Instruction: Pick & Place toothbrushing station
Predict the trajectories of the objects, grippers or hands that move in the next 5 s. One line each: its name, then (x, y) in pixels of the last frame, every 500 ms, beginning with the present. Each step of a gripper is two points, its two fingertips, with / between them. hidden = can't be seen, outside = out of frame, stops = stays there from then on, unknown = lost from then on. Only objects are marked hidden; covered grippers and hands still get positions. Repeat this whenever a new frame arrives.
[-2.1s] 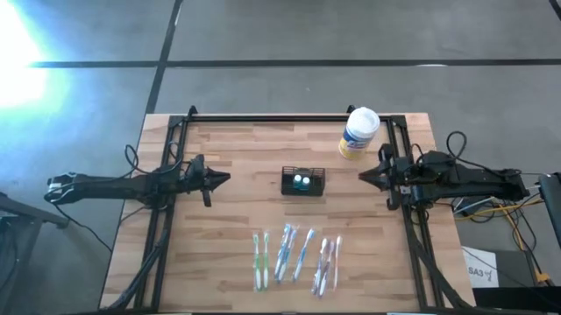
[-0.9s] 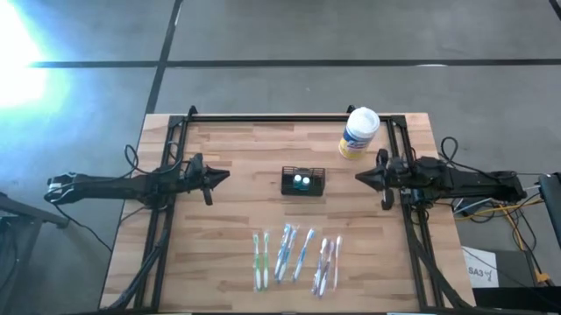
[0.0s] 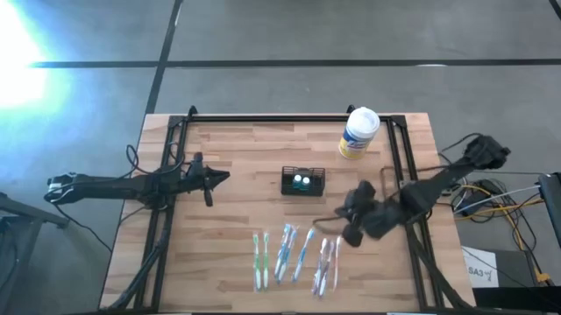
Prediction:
pink wrapped toothbrush: (337, 262) hidden hidden (337, 262) (337, 263) (341, 263) hidden (317, 211) (322, 197) (341, 185) (353, 183)
robot's right gripper: (335, 213)/(335, 212) (340, 248)/(343, 245) (336, 249)/(347, 242) (332, 247)/(343, 241) (335, 247)/(346, 242) (338, 247)/(342, 244) (335, 243)/(336, 242) (315, 215)/(315, 214) (320, 199)/(320, 198) (347, 179)/(347, 178) (357, 177)/(357, 177)

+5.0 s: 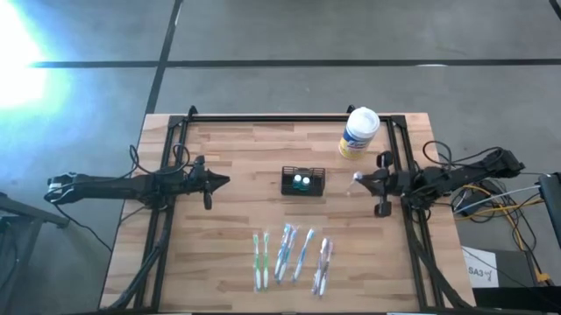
pink wrapped toothbrush: (353, 183) (341, 167) (323, 161) (319, 168) (319, 171) stops
robot's left gripper: (229, 179)/(230, 181) (230, 177)/(230, 178) (230, 177)/(230, 179) (230, 177)/(230, 179) (230, 177)/(230, 179) (230, 177)/(230, 179) (230, 177)/(230, 179) (230, 181)/(231, 183) (231, 200)/(231, 201) (238, 230)/(238, 230) (253, 254)/(256, 259)
robot's right gripper: (357, 177)/(357, 177) (345, 163)/(345, 162) (326, 154)/(327, 154) (319, 158)/(319, 158) (319, 163)/(319, 163) (316, 165)/(316, 165) (317, 168)/(318, 163) (330, 167)/(332, 159) (347, 169)/(347, 168) stops

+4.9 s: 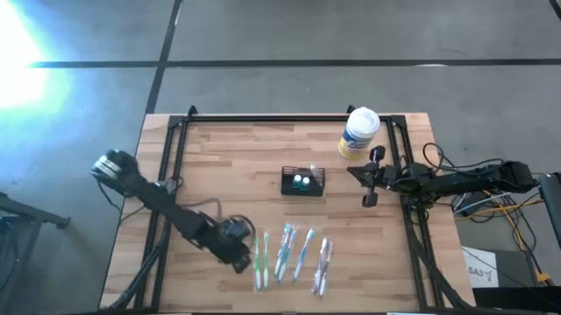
green wrapped toothbrush: (266, 261) (266, 261) (266, 258) (266, 251) (266, 244) (274, 227) (259, 205) (250, 176) (270, 166) (286, 164) (288, 166)
green wrapped toothbrush: (257, 262) (257, 262) (258, 259) (259, 252) (261, 244) hidden (222, 221) stops
robot's left gripper: (251, 253)/(253, 256) (263, 251)/(271, 261) (262, 251)/(270, 260) (263, 243)/(271, 252) (271, 240)/(271, 240) (281, 222)/(281, 222) (257, 197)/(257, 197) (247, 169)/(247, 169) (269, 161)/(269, 161) (292, 159)/(292, 159) (293, 155)/(293, 155)
robot's right gripper: (348, 168)/(348, 168) (347, 169)/(347, 169) (346, 170)/(346, 170) (345, 171)/(345, 171) (345, 172)/(345, 172) (345, 172)/(345, 172) (345, 172)/(345, 172) (348, 188)/(348, 188) (351, 184)/(351, 184) (351, 173)/(351, 173) (351, 173)/(351, 173)

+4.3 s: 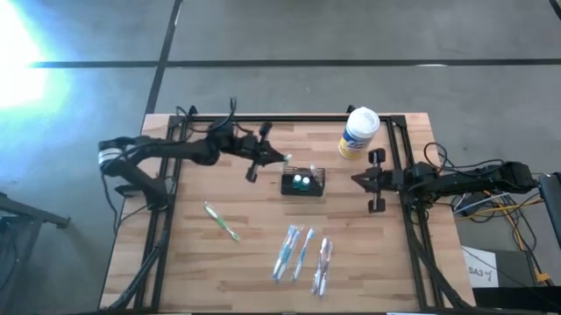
robot's left gripper: (286, 156)/(286, 156) (293, 157)/(293, 157) (293, 158)/(293, 158) (290, 164)/(290, 164) (287, 163)/(287, 163) (286, 164)/(286, 165) (285, 155)/(283, 165) (248, 173)/(247, 179) (229, 195)/(229, 196) (223, 209)/(223, 209) (228, 214)/(223, 222)
robot's right gripper: (352, 176)/(352, 176) (351, 173)/(351, 173) (351, 173)/(351, 173) (352, 173)/(352, 172) (352, 172)/(352, 172) (352, 171)/(352, 171) (352, 171)/(352, 171) (352, 171)/(352, 171) (352, 171)/(352, 171) (350, 165)/(350, 165) (349, 167)/(349, 167)

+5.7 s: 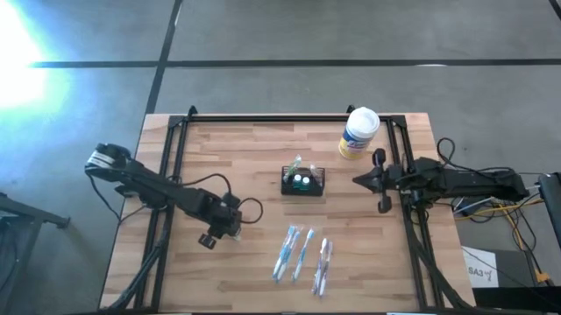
green wrapped toothbrush: (222, 221) (225, 221) (236, 221) (243, 214) (231, 201) (218, 187) (215, 182) (211, 178) (238, 174) (269, 171) (287, 168)
robot's left gripper: (234, 227)/(230, 234) (234, 230)/(231, 234) (248, 230)/(248, 231) (256, 213)/(256, 213) (227, 190)/(227, 190) (220, 186)/(220, 186) (220, 184)/(220, 184) (215, 180)/(215, 180) (233, 174)/(233, 174) (282, 161)/(282, 161) (294, 159)/(294, 159)

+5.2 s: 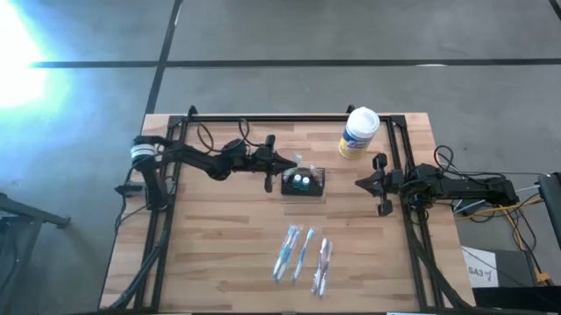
robot's left gripper: (296, 162)/(296, 162) (298, 166)/(298, 166) (294, 169)/(294, 169) (292, 170)/(292, 172) (287, 163)/(287, 171) (242, 156)/(242, 158) (229, 165)/(229, 166) (227, 166)/(227, 166) (224, 174)/(224, 175) stops
robot's right gripper: (356, 183)/(356, 183) (356, 183)/(356, 183) (356, 183)/(356, 183) (356, 183)/(356, 183) (356, 183)/(356, 183) (356, 183)/(356, 183) (356, 183)/(356, 183) (355, 183)/(355, 183) (355, 182)/(355, 182) (356, 177)/(356, 176) (335, 198)/(335, 198)

